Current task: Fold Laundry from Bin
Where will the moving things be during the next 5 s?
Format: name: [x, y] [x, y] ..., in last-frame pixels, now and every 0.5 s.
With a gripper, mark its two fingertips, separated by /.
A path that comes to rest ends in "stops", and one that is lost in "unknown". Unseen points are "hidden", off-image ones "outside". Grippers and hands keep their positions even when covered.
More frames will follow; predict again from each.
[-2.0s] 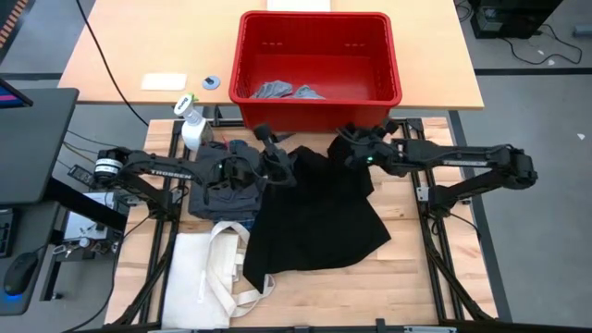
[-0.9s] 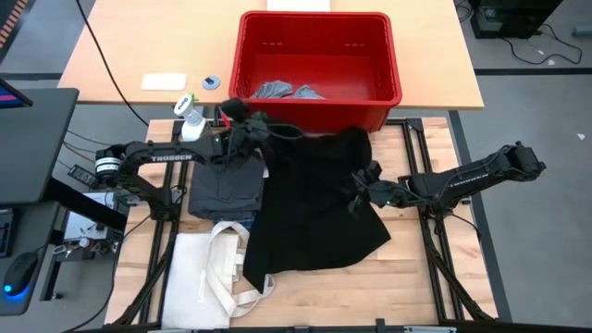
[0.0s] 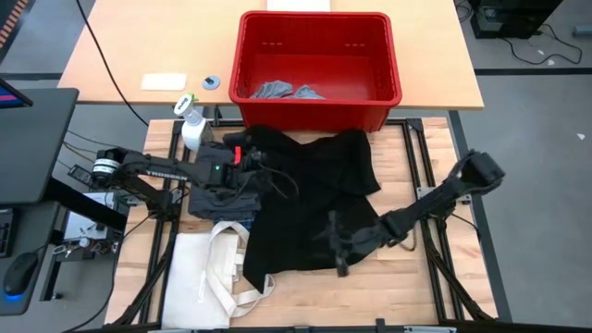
black t-shirt: [310, 203] [310, 203] [310, 203] [310, 203] [315, 217] [328, 240] [337, 242] stops
robot's left gripper: [251, 135]/[255, 146] [251, 172]/[259, 184] [245, 195]/[254, 208] [244, 197]/[254, 209] [244, 197]/[254, 209] [247, 199]/[255, 212] [262, 187]/[267, 199] [268, 172]/[271, 183] [274, 169]/[278, 180] [283, 183]/[284, 195] [279, 178]/[279, 189]
robot's right gripper: [311, 254]/[310, 240] [276, 282]/[272, 268] [266, 282]/[261, 271] [262, 273]/[262, 271] [274, 277]/[274, 277] [341, 325]/[341, 324] [353, 322]/[350, 312] [373, 237]/[376, 230] [357, 212]/[360, 206] [353, 188]/[357, 183] [353, 187]/[357, 182]

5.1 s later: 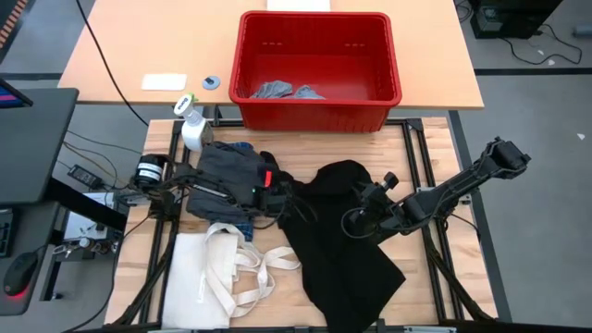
black t-shirt: [337, 242] [336, 242] [333, 239] [329, 238] [325, 239] [314, 237] [309, 232] [307, 227] [307, 227] [309, 230] [314, 239]
robot's left gripper: [278, 175]/[279, 184] [277, 167]/[277, 167] [247, 153]/[247, 153] [238, 169]/[238, 170] [228, 193]/[229, 194] [204, 168]/[205, 169] [200, 160]/[200, 161] stops
robot's right gripper: [353, 187]/[357, 182] [353, 189]/[356, 184] [342, 182]/[344, 177] [329, 172]/[332, 162] [335, 174]/[337, 164] [339, 179]/[341, 169] [335, 181]/[336, 173] [338, 141]/[343, 134] [331, 198]/[333, 189] [357, 251]/[358, 242] [386, 297]/[386, 288]

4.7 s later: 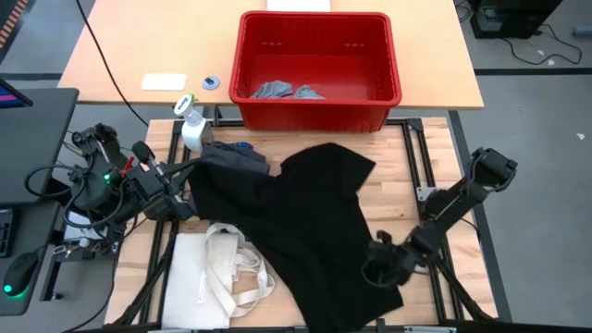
black t-shirt: [310, 232] [317, 243] [317, 243] [317, 243] [317, 243] [317, 243] [319, 240] [320, 232] [319, 226] [316, 223] [314, 221]
robot's right gripper: [366, 271]/[367, 261] [385, 289]/[386, 280] [370, 203]/[376, 198] [369, 188]/[371, 186] [374, 158]/[375, 157] [368, 190]/[368, 189] [389, 149]/[389, 149] [363, 182]/[363, 181] [384, 149]/[384, 149] [344, 199]/[345, 198] [339, 287]/[338, 285]

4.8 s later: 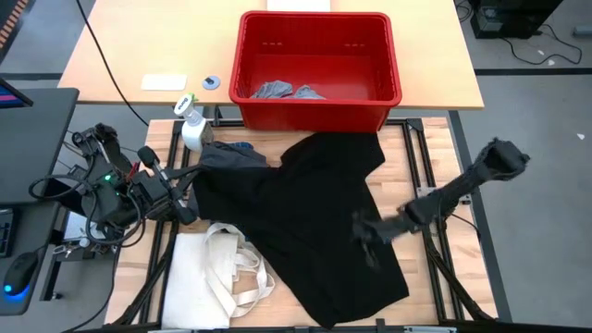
black t-shirt: [314, 221] [314, 221] [314, 221] [316, 223] [322, 229] [327, 235] [313, 246] [310, 243] [315, 235] [331, 236] [334, 236]
robot's left gripper: [203, 166]/[204, 167] [203, 166]/[204, 167] [203, 166]/[204, 167] [203, 166]/[204, 167] [223, 186]/[223, 186] [239, 144]/[239, 144] [215, 208]/[216, 209] [194, 183]/[194, 184] [239, 146]/[239, 148] [291, 134]/[291, 135] [315, 124]/[315, 125]
robot's right gripper: [340, 251]/[340, 251] [333, 318]/[330, 304] [324, 325]/[326, 308] [329, 308]/[329, 307] [349, 313]/[349, 313] outside outside outside [385, 314]/[385, 313] [414, 318]/[415, 318] [419, 307]/[419, 307]

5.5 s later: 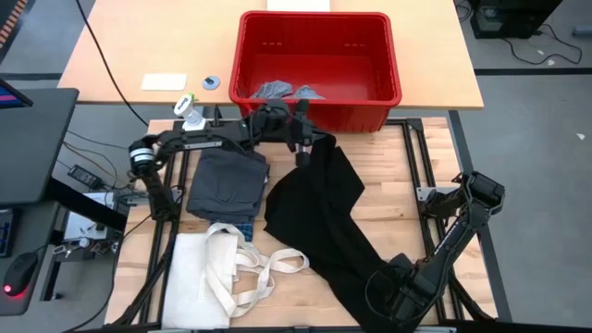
robot's left gripper: [330, 135]/[330, 136] [337, 130]/[339, 138] [331, 148]/[328, 172] [284, 208]/[280, 226] [262, 199]/[263, 216] [267, 197]/[268, 214] [271, 197]/[269, 213] [270, 202]/[269, 206] [263, 189]/[263, 190] [258, 189]/[258, 190] [257, 194]/[257, 195]
robot's right gripper: [418, 289]/[420, 288] [415, 291]/[424, 285] [412, 289]/[421, 283] [370, 276]/[376, 268] [321, 268]/[325, 258] [305, 252]/[309, 242] [306, 256]/[310, 246] [306, 257]/[311, 246] [310, 263]/[314, 253] [334, 274]/[337, 265] [370, 278]/[373, 269]

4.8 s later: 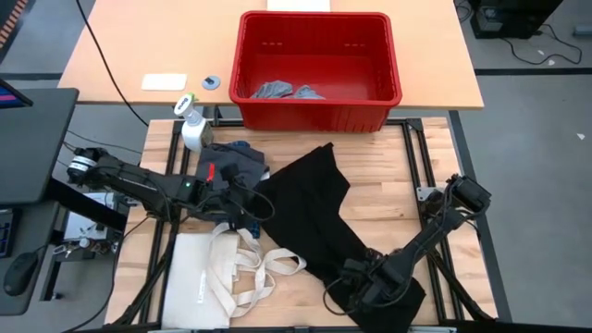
black t-shirt: [328, 239] [339, 219] [338, 218] [339, 219] [339, 219] [339, 219] [339, 221] [339, 230] stops
robot's left gripper: [257, 192]/[258, 193] [257, 194]/[257, 195] [257, 197]/[258, 198] [256, 182]/[260, 199] [263, 214]/[261, 230] [275, 203]/[275, 214] [295, 216]/[291, 226] [305, 236]/[300, 246] [301, 243]/[295, 253] [303, 242]/[297, 252] [292, 239]/[286, 249]
robot's right gripper: [355, 288]/[358, 278] [396, 238]/[400, 231] [379, 260]/[382, 251] [371, 273]/[375, 264] [367, 270]/[371, 261] [355, 262]/[360, 253] [350, 263]/[355, 255] [311, 250]/[315, 240] [302, 256]/[301, 246] [299, 247]/[297, 239] [309, 256]/[308, 255]

